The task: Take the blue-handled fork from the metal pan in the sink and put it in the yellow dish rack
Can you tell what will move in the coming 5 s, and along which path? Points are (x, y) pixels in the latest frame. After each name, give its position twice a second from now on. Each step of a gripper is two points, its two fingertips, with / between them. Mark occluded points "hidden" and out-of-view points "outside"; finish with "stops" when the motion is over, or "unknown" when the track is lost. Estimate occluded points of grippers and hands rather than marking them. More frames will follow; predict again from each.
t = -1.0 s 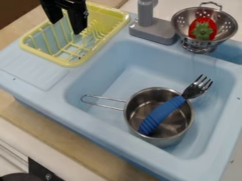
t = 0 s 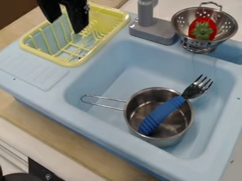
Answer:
blue-handled fork: (174, 105) (174, 105) (174, 105) (174, 105) (174, 105) (174, 105) (176, 107) (171, 100) (163, 86) (136, 66) (110, 46)
black robot gripper: (55, 20)/(80, 31) (99, 52)/(121, 71) (124, 75)/(144, 98) (142, 90)/(167, 116) (147, 99)/(174, 125) (149, 104)/(175, 130) (154, 113)/(168, 128) (147, 106)/(160, 121) (140, 93)/(153, 107) (115, 74)/(129, 86) (91, 55)/(106, 64)

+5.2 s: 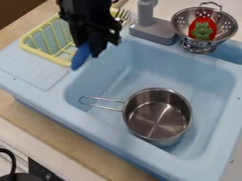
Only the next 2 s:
blue-handled fork: (99, 38) (88, 22) (90, 24) (92, 32) (92, 34)
black robot gripper: (81, 47)/(97, 56) (73, 31)/(88, 38) (76, 33)/(91, 39) (76, 42)/(94, 46) (70, 43)/(94, 46)

